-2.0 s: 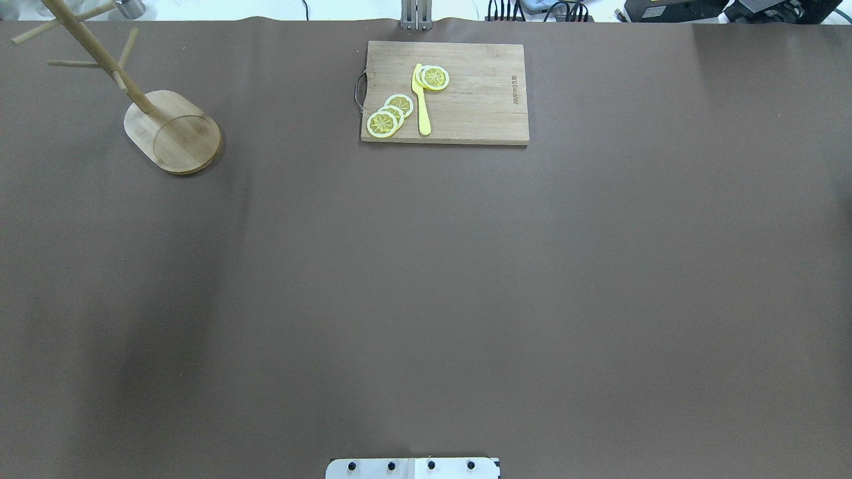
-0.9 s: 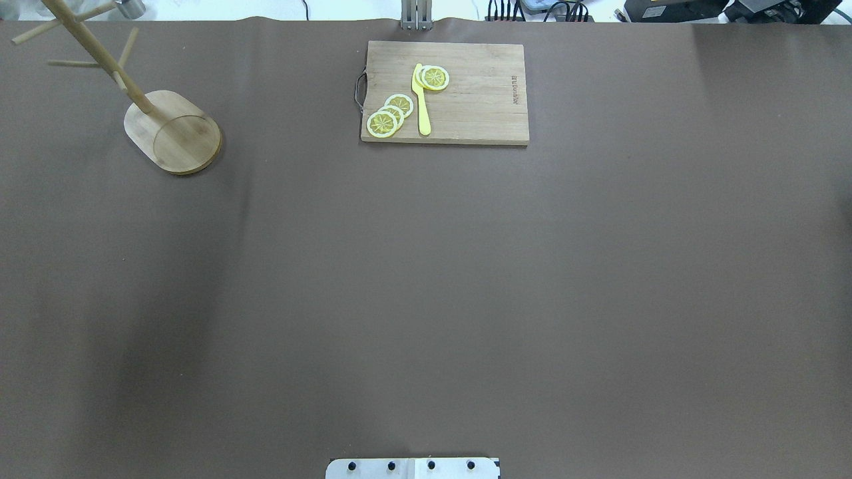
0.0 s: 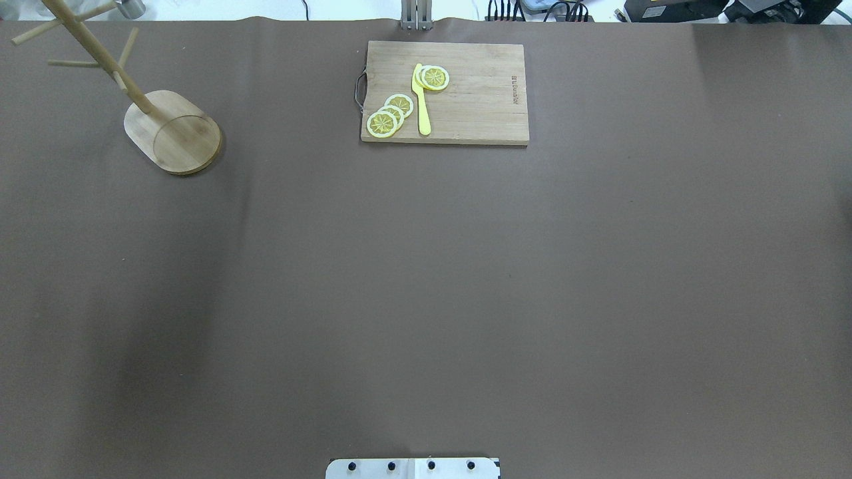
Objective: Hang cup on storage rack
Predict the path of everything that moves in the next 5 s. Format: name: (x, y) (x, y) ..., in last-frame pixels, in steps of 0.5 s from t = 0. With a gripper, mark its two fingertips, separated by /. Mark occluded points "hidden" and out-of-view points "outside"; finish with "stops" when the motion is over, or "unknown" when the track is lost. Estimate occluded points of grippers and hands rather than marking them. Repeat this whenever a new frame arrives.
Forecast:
blue mug: hidden hidden hidden (764, 64) (650, 88) (541, 131) (462, 174) (420, 202) (417, 208) stops
robot's right gripper: outside outside outside outside (686, 77)/(688, 77) (524, 142)/(526, 142) (459, 179)/(461, 179) (446, 185)/(449, 184) (443, 192)/(445, 191) (439, 193)/(441, 193) (410, 185)/(444, 184)

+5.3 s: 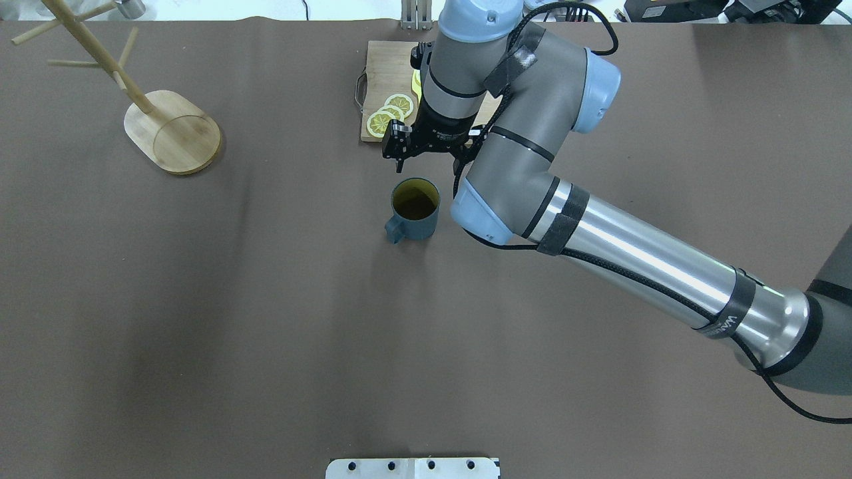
blue mug: (414, 210) (414, 210) (414, 210) (414, 210) (414, 210) (414, 210) (414, 210) (416, 210) (417, 207) (382, 147) (348, 88)
robot's left gripper: outside outside (107, 162)/(156, 185) (243, 172)/(285, 196) (311, 210)/(348, 235) (350, 230)/(387, 255) (368, 217)/(405, 241) (371, 215)/(404, 237) (398, 227)/(409, 235) (401, 197)/(411, 202) (351, 120)/(361, 120)
robot's right gripper: (403, 169)/(455, 171) (449, 145)/(501, 151) (519, 118)/(569, 131) (546, 113)/(595, 127) (563, 114)/(612, 128) (567, 115)/(616, 128) (562, 119)/(612, 131) (559, 123)/(608, 134) (555, 125)/(605, 136) (551, 122)/(600, 133) (551, 115)/(602, 127)

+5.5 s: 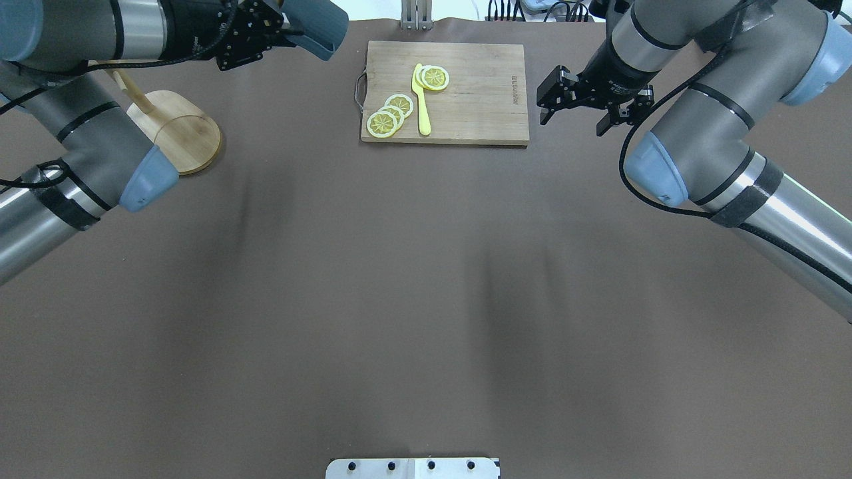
blue mug: (310, 23) (248, 11) (199, 10) (186, 26) (173, 22) (155, 8) (151, 1) (134, 1) (124, 3) (120, 7) (117, 9)
robot's left gripper: (295, 40)/(302, 31) (234, 17)/(232, 4) (180, 26)/(171, 14) (174, 62)/(162, 50) (160, 48)/(148, 37) (143, 26)/(131, 14) (140, 15)/(129, 3) (120, 9)/outside (113, 13)/(101, 1) (109, 17)/(97, 6) (107, 20)/(95, 9)
robot's right gripper: (545, 120)/(597, 130) (537, 127)/(589, 136) (532, 131)/(584, 140) (532, 133)/(584, 141) (531, 134)/(582, 141) (525, 142)/(576, 148) (523, 143)/(575, 149) (522, 143)/(573, 149) stops

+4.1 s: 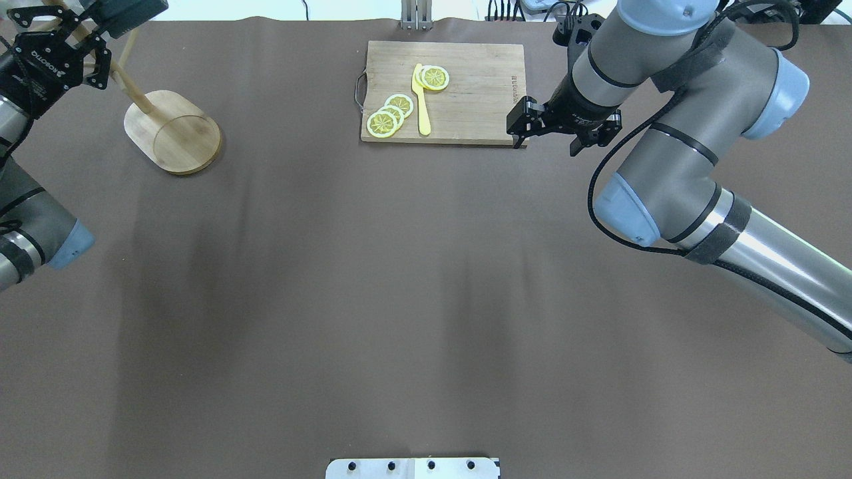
blue mug: (122, 4) (119, 8) (116, 10) (115, 11) (109, 15) (112, 19) stops
robot's left gripper: (112, 14)/(100, 2) (108, 18)/(97, 7) (106, 21)/(94, 10) (105, 22)/(94, 11) (98, 25)/(86, 14) (100, 36)/(71, 9) (102, 50)/(45, 0) (72, 57)/(6, 3) (11, 71)/outside outside outside
robot's right gripper: (518, 144)/(570, 150) (517, 144)/(569, 151) (516, 145)/(568, 151) (515, 145)/(567, 152) (514, 146)/(566, 152) (513, 146)/(565, 153) (513, 148)/(565, 154) (514, 150)/(566, 157) (516, 156)/(568, 162) (551, 152)/(602, 157) (640, 136)/(692, 134)

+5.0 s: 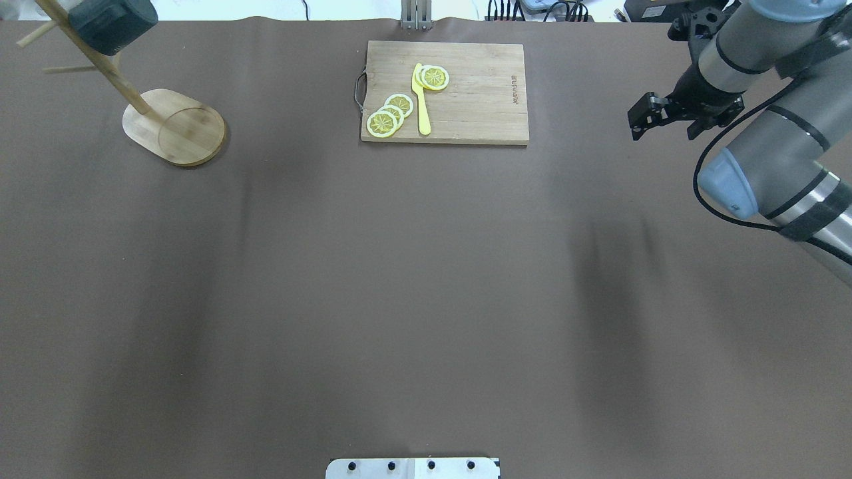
robot's right gripper: (636, 136)/(687, 135) (734, 136)/(787, 129) (828, 139)/outside outside outside outside outside outside stops

